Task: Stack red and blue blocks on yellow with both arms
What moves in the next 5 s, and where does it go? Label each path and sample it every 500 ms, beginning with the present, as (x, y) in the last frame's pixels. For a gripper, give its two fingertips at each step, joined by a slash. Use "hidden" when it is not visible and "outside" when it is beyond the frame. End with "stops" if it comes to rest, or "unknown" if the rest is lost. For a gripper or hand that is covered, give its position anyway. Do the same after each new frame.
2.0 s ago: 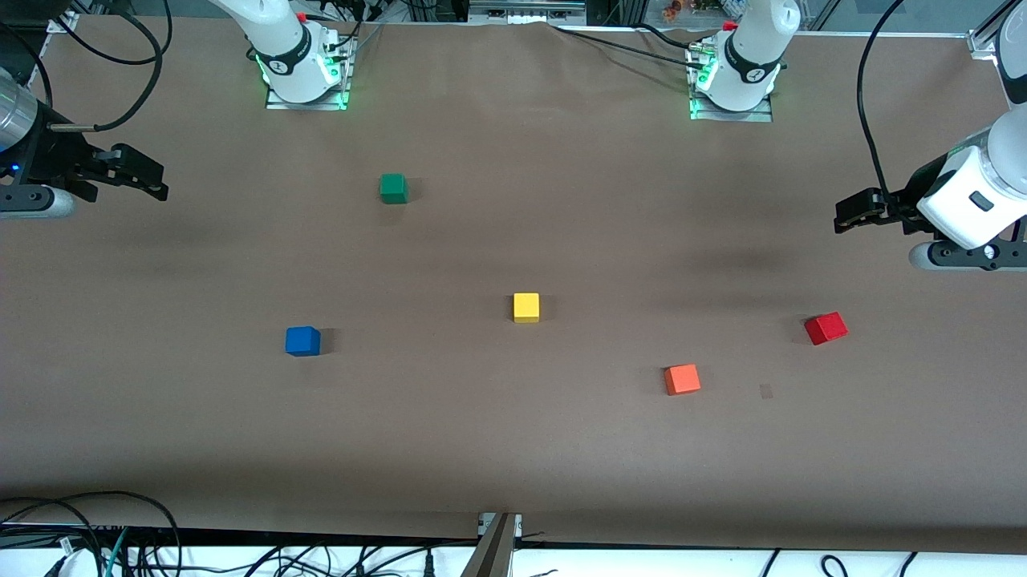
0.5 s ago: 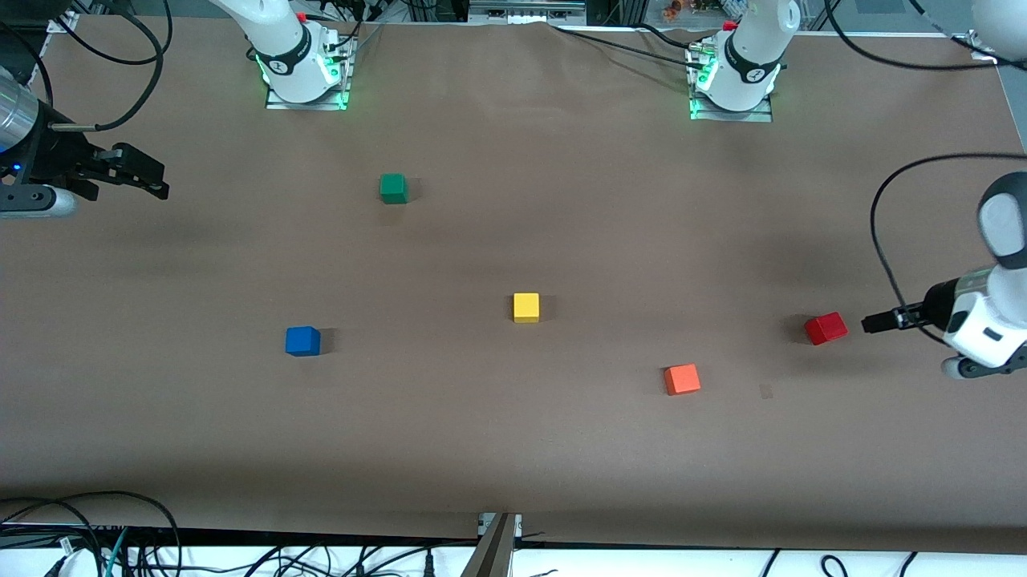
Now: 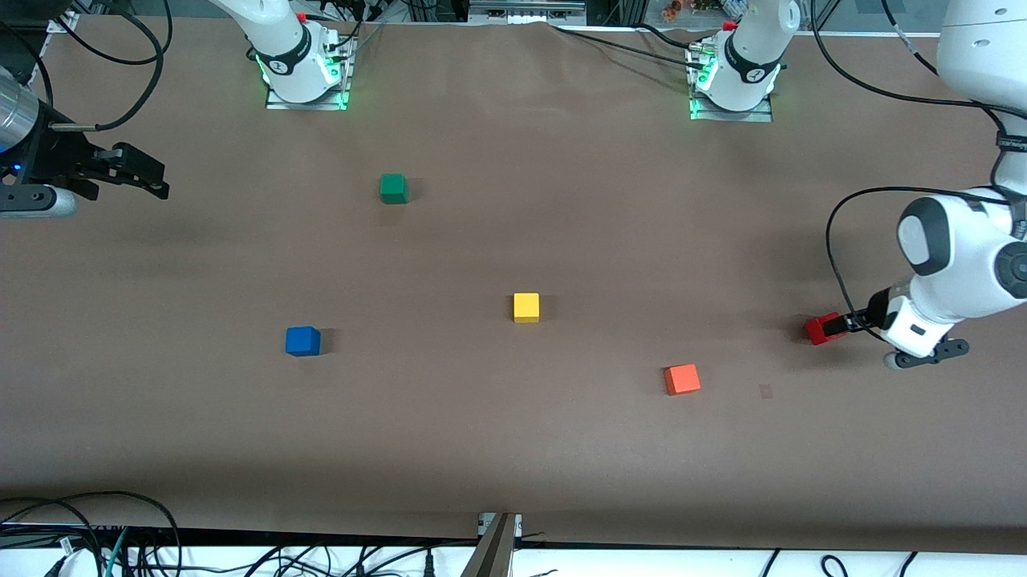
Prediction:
red block: (826, 329) (826, 329) (826, 329) (828, 330) (737, 326) (639, 321) (550, 293) (528, 290) (527, 293) stops
robot's left gripper: (825, 332)/(866, 322) (808, 325)/(847, 315) (812, 325)/(845, 317) (818, 325)/(841, 319) (782, 340)/(809, 339) (628, 310)/(656, 314) (532, 288)/(559, 290) (516, 283)/(542, 284) (516, 289)/(542, 290) (512, 290)/(538, 290) (507, 296)/(547, 295)
robot's right gripper: (99, 194)/(164, 194) (99, 194)/(164, 193) (99, 194)/(164, 193) (99, 194)/(164, 193) (99, 194)/(164, 193) (118, 207)/(180, 206) (155, 244)/(213, 241) (234, 314)/(283, 308) (272, 337)/(315, 332) (277, 339)/(317, 335) (288, 341)/(315, 337)

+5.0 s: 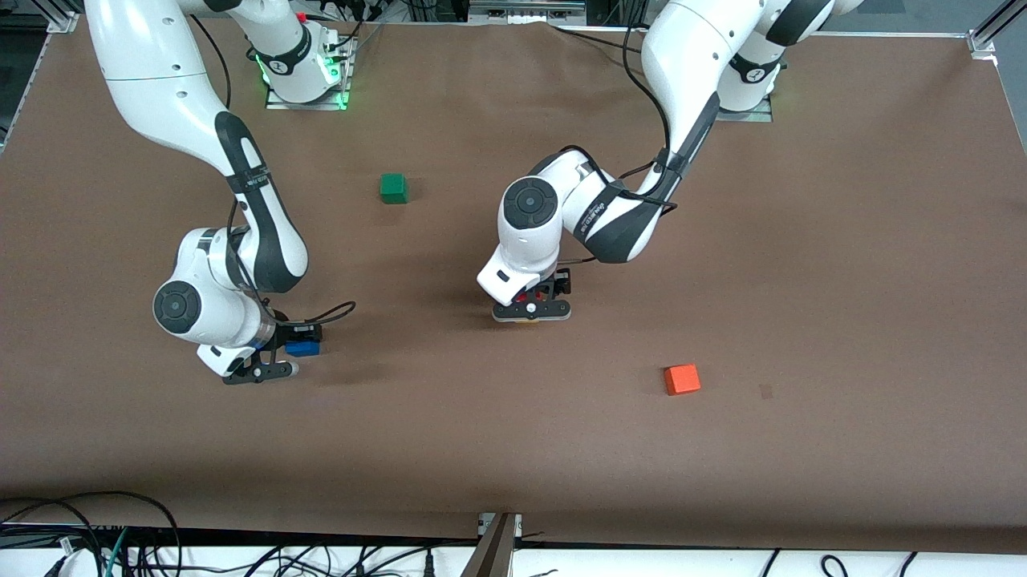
blue block: (303, 341) (303, 343) (367, 327) (471, 302) (516, 293) stops
robot's left gripper: (506, 297)/(549, 295) (563, 323)/(614, 318) (756, 360)/(818, 352) (889, 291)/(960, 287) (869, 246)/(934, 242) (863, 249)/(927, 246) stops
robot's right gripper: (289, 341)/(315, 338) (290, 345)/(314, 341) (327, 333)/(355, 328) (462, 297)/(491, 296) (509, 295)/(536, 293) (508, 296)/(535, 294) (511, 293)/(538, 292) (512, 292)/(539, 291) (513, 291)/(540, 289) (506, 292)/(543, 290) (470, 307)/(521, 307)

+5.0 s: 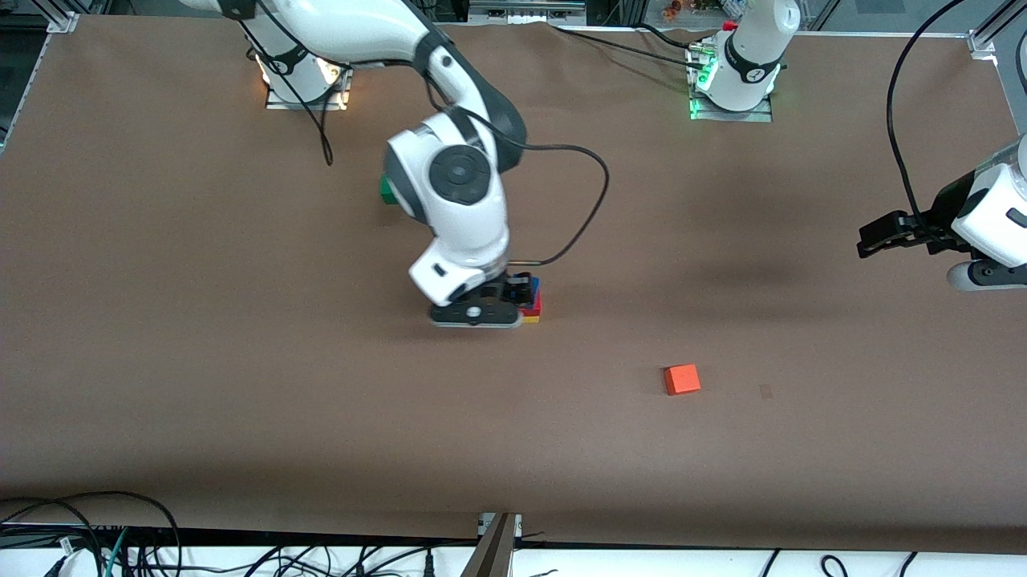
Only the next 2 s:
robot's right gripper: (461, 307)/(513, 309) (316, 289)/(371, 306) (211, 261)/(266, 276) (137, 201)/(192, 211) (141, 196)/(201, 198)

